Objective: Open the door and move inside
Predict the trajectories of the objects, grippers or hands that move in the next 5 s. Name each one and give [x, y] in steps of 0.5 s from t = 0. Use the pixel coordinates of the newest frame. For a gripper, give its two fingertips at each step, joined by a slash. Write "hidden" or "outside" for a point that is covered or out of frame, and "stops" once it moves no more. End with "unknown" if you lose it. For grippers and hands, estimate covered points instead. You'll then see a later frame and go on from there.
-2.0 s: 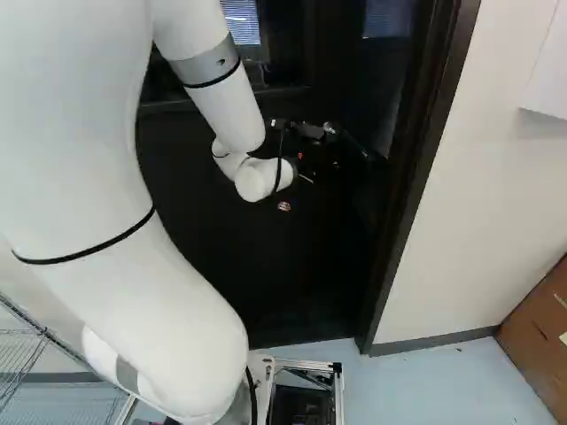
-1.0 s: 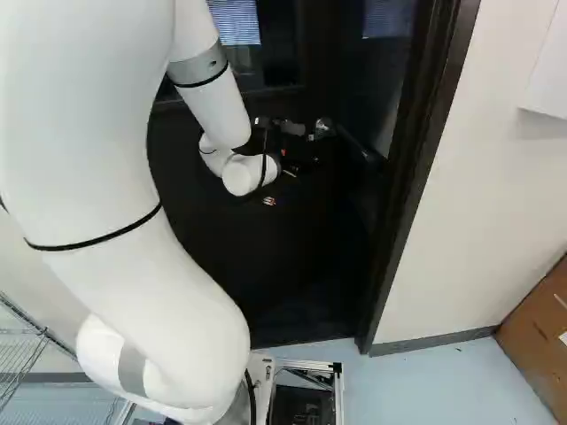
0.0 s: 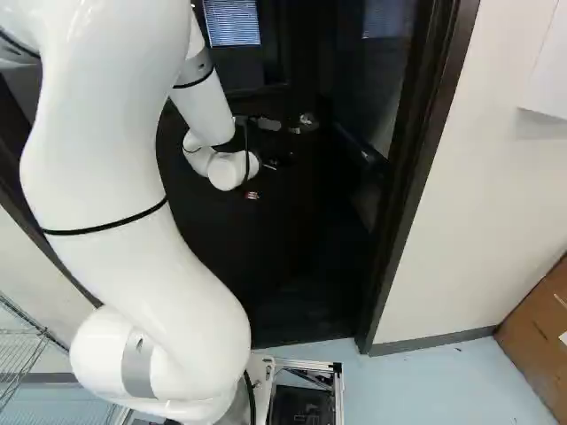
dark door with window: [206, 158] [199, 157] [191, 157] [183, 157] [174, 157] [165, 158] [157, 159] [147, 161] [137, 164] [133, 165] [130, 166]
black robot gripper: [264, 143]/[293, 149] [252, 142]/[280, 147] [239, 141]/[267, 145] [227, 140]/[254, 142] [215, 139]/[241, 141] [203, 139]/[228, 139] [192, 138]/[217, 139] [180, 138]/[204, 138] [170, 138]/[194, 138] [167, 138]/[190, 138] [164, 139]/[186, 139]

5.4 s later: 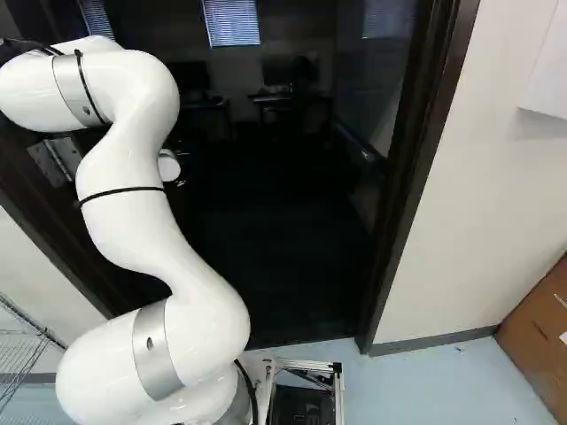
black robot gripper: [161, 139]/[183, 139] [164, 138]/[187, 138] [170, 138]/[193, 138] [177, 139]/[202, 139] [184, 140]/[210, 140] [192, 141]/[219, 141] [201, 144]/[230, 144] [211, 147]/[243, 147] [221, 149]/[256, 149] [232, 152]/[270, 152] [242, 155]/[282, 155]

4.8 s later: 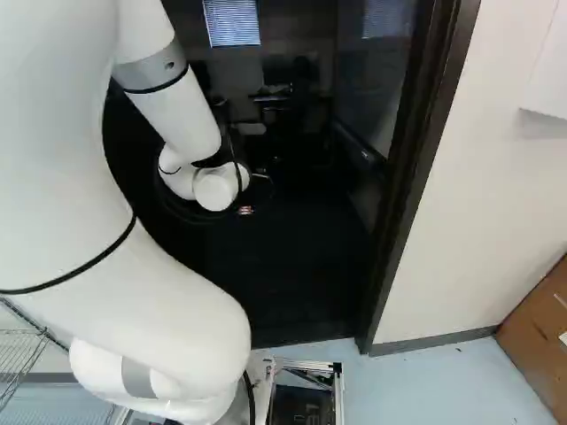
dark door with window: [127, 167] [127, 167] [127, 167] [125, 169] [118, 175] [108, 186] [97, 199] [91, 216] [88, 234] [83, 251] [76, 273]
black robot gripper: [238, 153]/[277, 153] [247, 157]/[290, 157] [250, 159]/[294, 159] stops

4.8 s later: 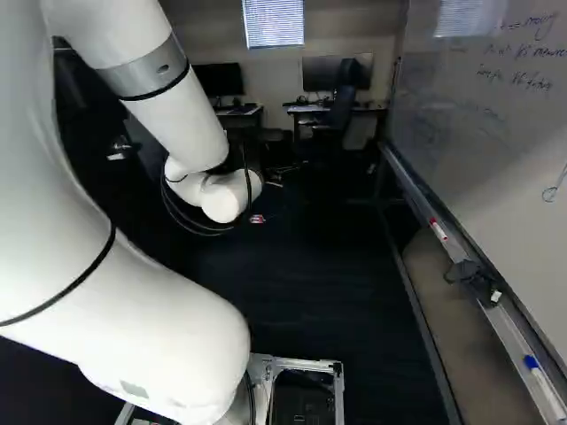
dark door with window: [80, 261] [71, 290] [63, 319] [54, 349] [47, 373] [39, 389] [29, 402] [22, 411] stops

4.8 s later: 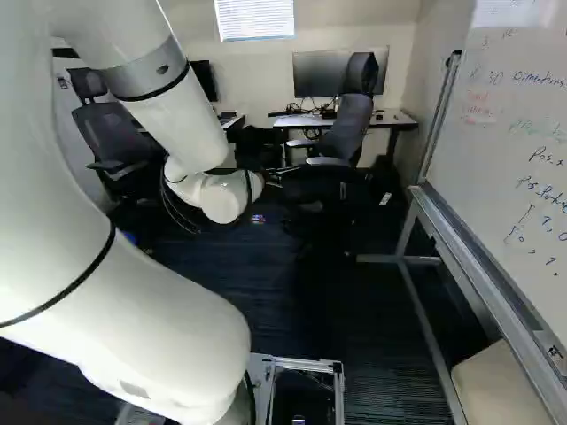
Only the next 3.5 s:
black robot gripper: [250, 159]/[294, 159] [246, 167]/[292, 167] [240, 181]/[289, 181] [237, 190]/[287, 190] stops

